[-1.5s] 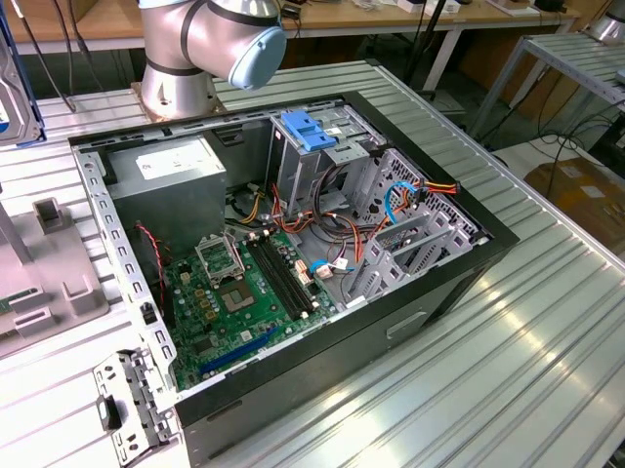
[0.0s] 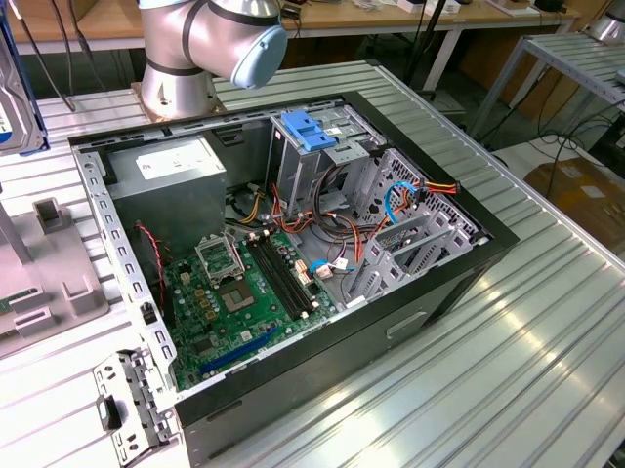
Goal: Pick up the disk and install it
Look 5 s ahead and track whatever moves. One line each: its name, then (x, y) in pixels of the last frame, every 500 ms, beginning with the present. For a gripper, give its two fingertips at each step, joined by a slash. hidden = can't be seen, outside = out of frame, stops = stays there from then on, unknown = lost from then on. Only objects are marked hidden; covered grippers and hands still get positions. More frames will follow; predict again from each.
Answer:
hard disk in blue caddy: (15, 97) (15, 101) (16, 104) (16, 107) (16, 110) (17, 112) (17, 114) (18, 116) (18, 118) stops

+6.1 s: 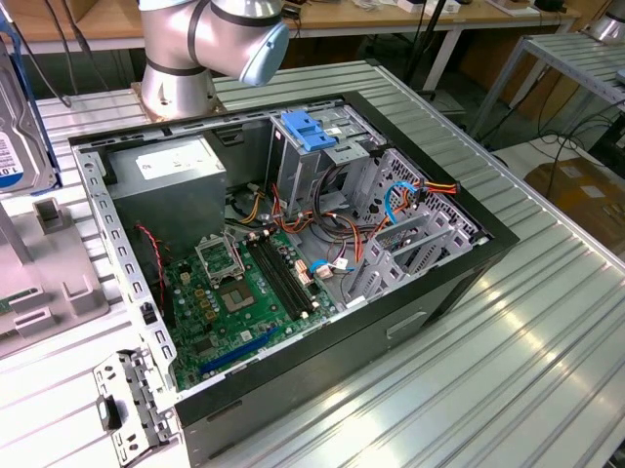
hard disk in blue caddy: (19, 126) (20, 128) (20, 131) (20, 134) (21, 136) (21, 138) (22, 141) (22, 145) (23, 149) (23, 154) (24, 158)

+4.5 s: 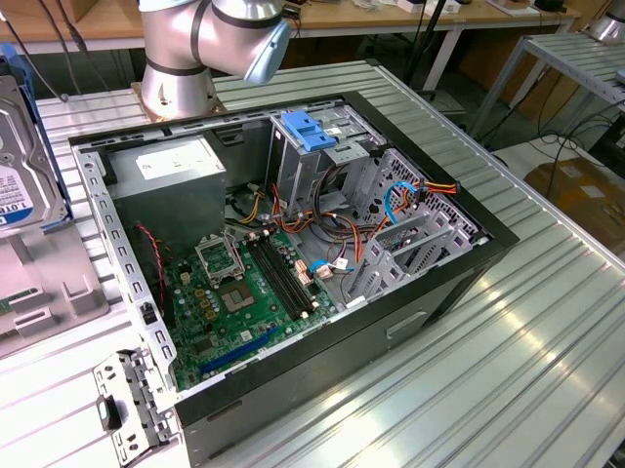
hard disk in blue caddy: (23, 154) (24, 158) (24, 163) (24, 167) (25, 172) (26, 177) (26, 182) (27, 187) (27, 192) (28, 196) (28, 201)

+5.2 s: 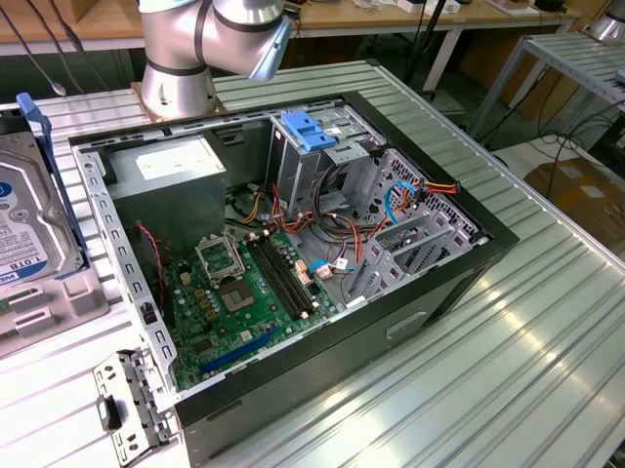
hard disk in blue caddy: (28, 203) (29, 209) (30, 216) (31, 223) (32, 230) (33, 237) (34, 244) (34, 252) (35, 259) (37, 266) (39, 268)

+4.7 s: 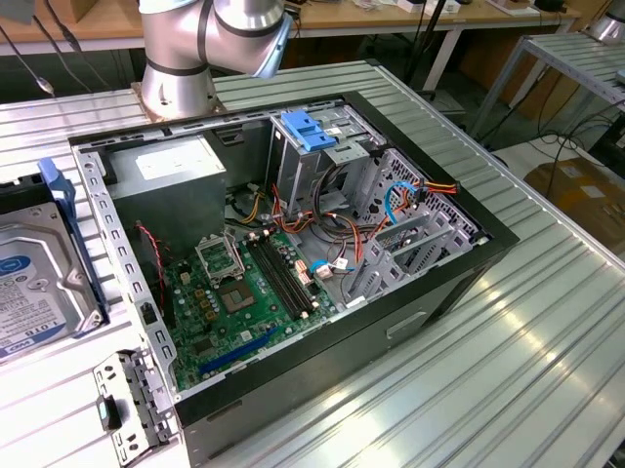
hard disk in blue caddy: (37, 268) (40, 269) (41, 270) (43, 272) (44, 274) (45, 276) (46, 278) (47, 279) stops

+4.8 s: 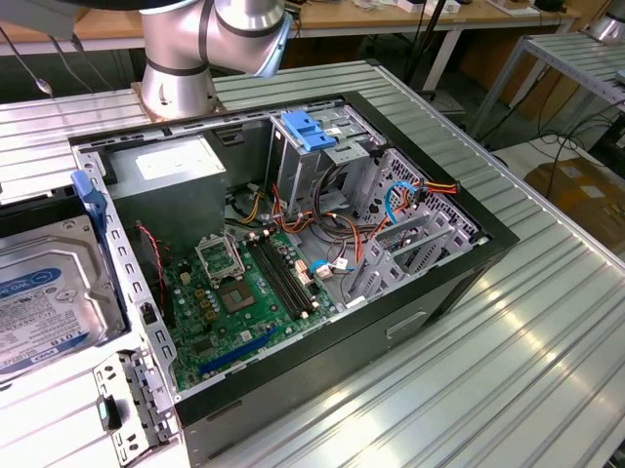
gripper: outside outside outside outside outside outside outside outside outside outside outside/(5, 340)

